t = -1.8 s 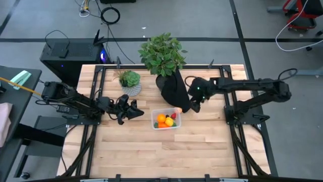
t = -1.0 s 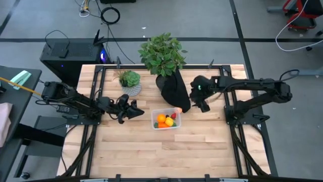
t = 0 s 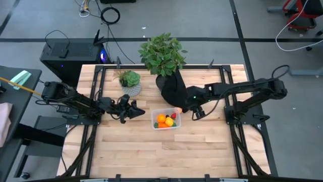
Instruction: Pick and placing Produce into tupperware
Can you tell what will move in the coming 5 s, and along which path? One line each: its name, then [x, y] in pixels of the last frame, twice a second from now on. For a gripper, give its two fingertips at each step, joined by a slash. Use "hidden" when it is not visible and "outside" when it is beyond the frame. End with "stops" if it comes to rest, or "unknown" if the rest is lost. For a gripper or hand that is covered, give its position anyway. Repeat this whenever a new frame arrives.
peach-colored round produce: [178, 110] [178, 110] [178, 110] [178, 110] [178, 110] [178, 110] hidden hidden hidden [189, 115] [190, 116]
black cloth: [176, 91] [176, 91] [176, 91] [176, 91] [176, 91] [176, 91] [176, 91] [177, 91] [179, 92] [182, 94] [183, 95]
robot's right gripper: [188, 110]/[186, 103] [183, 116]/[181, 110] [183, 116]/[181, 108] [182, 114]/[177, 106] [182, 116]/[176, 106] [181, 116]/[175, 107] [181, 116]/[176, 108] [182, 112]/[179, 107] [189, 117]/[185, 111] [189, 118]/[187, 112] [190, 121]/[187, 115]

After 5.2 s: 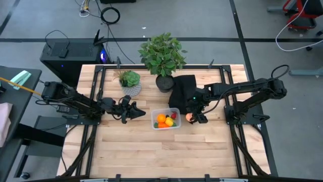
peach-colored round produce: [190, 117] [190, 115] [181, 132] [174, 146] [174, 146] [174, 146] hidden hidden hidden hidden hidden
robot's left gripper: [146, 113]/[145, 114] [146, 113]/[145, 114] [146, 113]/[145, 114] [146, 113]/[145, 114] [144, 119]/[143, 120] [143, 122]/[142, 123] stops
robot's right gripper: [190, 121]/[187, 114] [189, 118]/[187, 113] [189, 119]/[187, 111] [200, 138]/[196, 128] [192, 151]/[194, 141] [179, 153]/[181, 141] [175, 155]/[177, 140] [175, 154]/[176, 140] [176, 156]/[176, 141] [175, 157]/[175, 143] [175, 155]/[175, 144]

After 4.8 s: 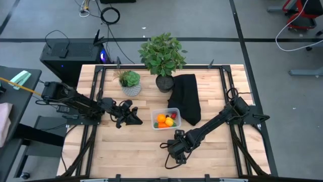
robot's left gripper: [142, 123]/[141, 123] [142, 123]/[141, 123] [142, 123]/[141, 123] [142, 123]/[141, 123] [142, 123]/[141, 124] [142, 123]/[141, 124] [142, 123]/[141, 124] [141, 118]/[140, 119] [123, 90]/[123, 90] [120, 88]/[120, 88] [114, 89]/[114, 89]
robot's right gripper: [175, 156]/[175, 143] [175, 154]/[175, 145] [174, 152]/[174, 144] [162, 120]/[165, 113] [162, 123]/[165, 115] [161, 119]/[165, 111] [177, 116]/[181, 107] [188, 113]/[188, 112] [189, 111]/[189, 111] stops

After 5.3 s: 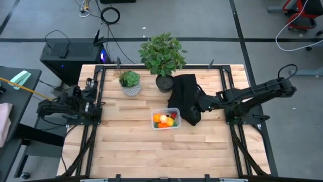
robot's left gripper: [97, 88]/[97, 88] [122, 106]/[122, 106] [123, 103]/[123, 103] [126, 107]/[126, 107] stops
robot's right gripper: [189, 107]/[189, 107] [189, 105]/[189, 105] [189, 105]/[189, 105] [189, 105]/[189, 105] [189, 105]/[189, 105] [198, 90]/[198, 90] [207, 88]/[207, 88] [212, 89]/[212, 89] [215, 87]/[215, 87] [208, 91]/[208, 91] [208, 94]/[208, 94]

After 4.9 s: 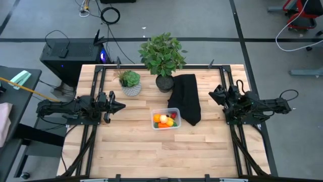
robot's right gripper: [209, 92]/[209, 92] [201, 105]/[201, 105] [202, 110]/[202, 110] [200, 105]/[200, 105] [200, 105]/[200, 105] [199, 104]/[199, 104] [203, 100]/[203, 100] stops

